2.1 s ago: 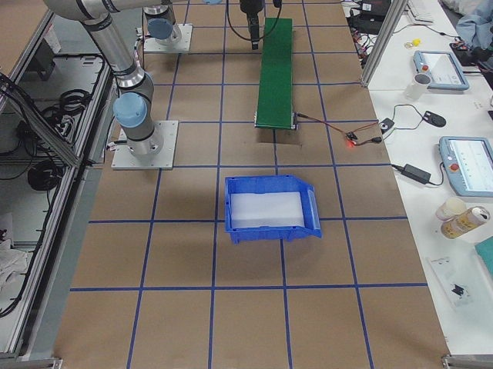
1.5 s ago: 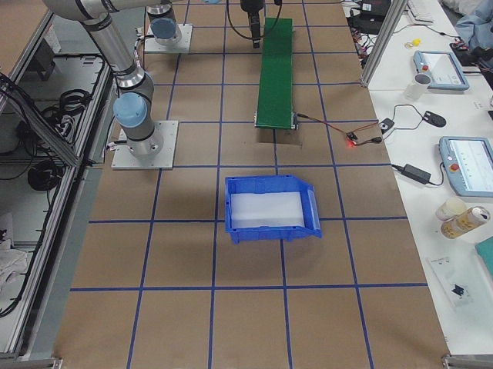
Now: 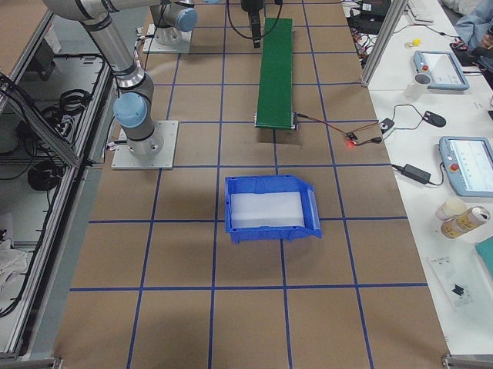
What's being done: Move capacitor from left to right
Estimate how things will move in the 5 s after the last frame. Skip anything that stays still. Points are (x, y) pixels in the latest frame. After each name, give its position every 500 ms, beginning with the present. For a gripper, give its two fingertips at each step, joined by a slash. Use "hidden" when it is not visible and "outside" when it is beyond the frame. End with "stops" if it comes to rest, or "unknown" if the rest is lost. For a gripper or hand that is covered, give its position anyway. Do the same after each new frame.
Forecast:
robot's left gripper: outside outside outside/(250, 0) outside/(248, 1) outside outside outside (280, 2)/(279, 5) (281, 13)/(280, 16) (279, 19)/(278, 22) (278, 20)/(278, 23)
robot's right gripper: (255, 33)/(257, 48) (255, 33)/(257, 48) (255, 33)/(257, 48) (255, 33)/(257, 48) (255, 33)/(257, 48) (255, 33)/(257, 48) (255, 33)/(257, 48) (255, 33)/(257, 48) (255, 37)/(257, 52) (261, 56)/(264, 70) (270, 67)/(272, 81)

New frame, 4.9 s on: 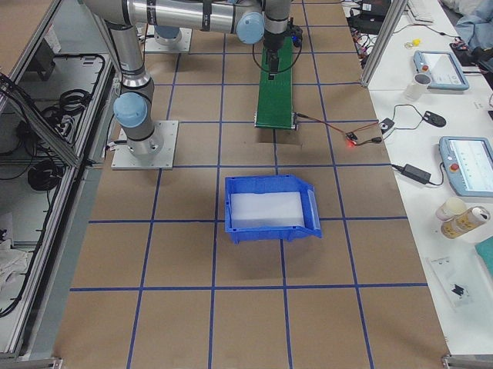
robot's left gripper: (278, 20)/(278, 23) (279, 11)/(279, 20) outside/(275, 7) outside/(270, 1) outside outside outside/(268, 4) stops
robot's right gripper: (268, 65)/(270, 79) (274, 82)/(275, 97) (274, 94)/(273, 110) stops

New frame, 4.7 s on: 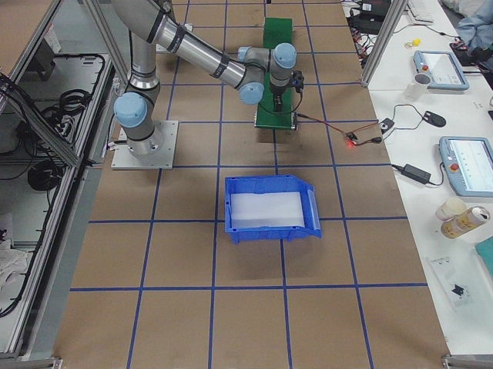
small dark capacitor: hidden hidden hidden hidden hidden (277, 105) (281, 105) (288, 106) (284, 138) (278, 173) (272, 209)
robot's right gripper: (273, 93)/(275, 110) (275, 93)/(275, 110) (276, 92)/(275, 109) (276, 91)/(274, 108) (276, 87)/(274, 104) (276, 91)/(274, 105) (277, 101)/(277, 109) (284, 106)/(285, 111) (289, 127)/(290, 133) (271, 175)/(274, 183) (266, 204)/(270, 212)

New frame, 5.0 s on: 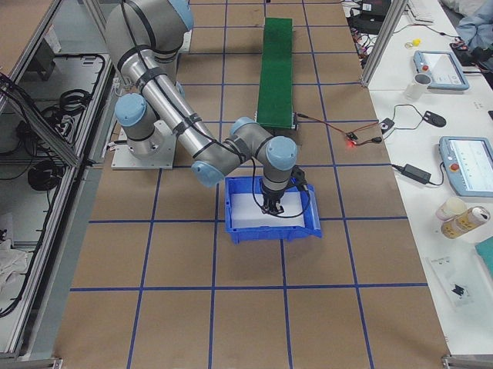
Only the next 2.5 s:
robot's right gripper: (266, 205)/(270, 212) (266, 187)/(275, 207) (264, 126)/(269, 147) (257, 71)/(258, 88) (249, 45)/(249, 60) (249, 43)/(250, 58)

